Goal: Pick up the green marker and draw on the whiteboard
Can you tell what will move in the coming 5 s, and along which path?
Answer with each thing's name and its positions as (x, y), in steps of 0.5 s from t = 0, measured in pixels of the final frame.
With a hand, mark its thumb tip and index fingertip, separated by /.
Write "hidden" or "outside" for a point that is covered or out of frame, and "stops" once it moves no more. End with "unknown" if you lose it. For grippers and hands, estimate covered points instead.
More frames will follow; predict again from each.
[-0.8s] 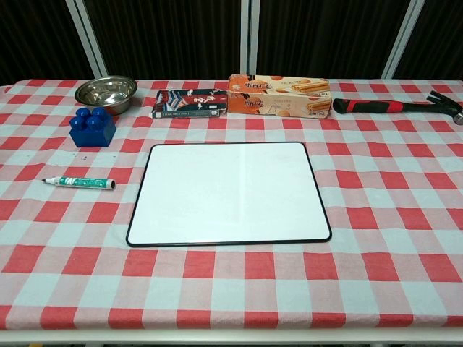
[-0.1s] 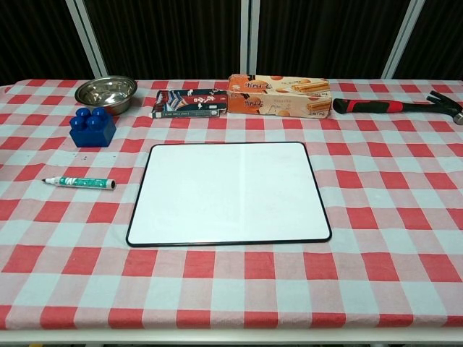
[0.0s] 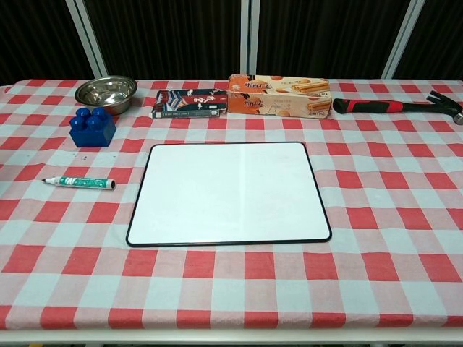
green marker: (80, 183) (80, 183) (80, 183) (80, 184) (80, 185) (90, 181) (143, 160) (192, 158) (200, 163) (234, 153) (214, 153)
left robot hand: outside (27, 150)/(46, 117) (85, 186)/(101, 164) (89, 190)/(101, 173) (93, 192)/(102, 179) (108, 184)/(113, 170) (157, 161)/(161, 144) (203, 158)/(207, 143) (212, 163)/(216, 148) (249, 153)/(252, 137) (228, 152)/(231, 137)

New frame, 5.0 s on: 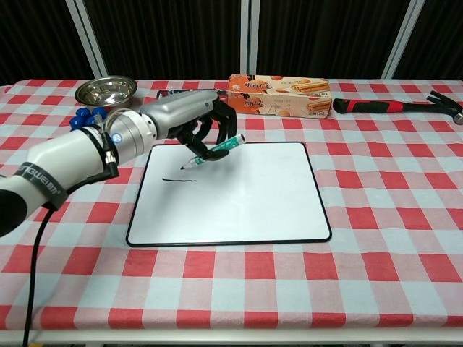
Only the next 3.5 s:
green marker: (214, 153) (206, 167) (198, 167) (204, 162) (212, 163) (222, 168) (243, 144) (165, 139)
left robot hand: (228, 152)/(231, 137) (221, 166)/(224, 152) (214, 165)/(216, 151) (220, 160)/(222, 146) (227, 160)/(228, 146) (238, 165)/(238, 153) (260, 141)/(260, 128) (184, 143)/(188, 130)

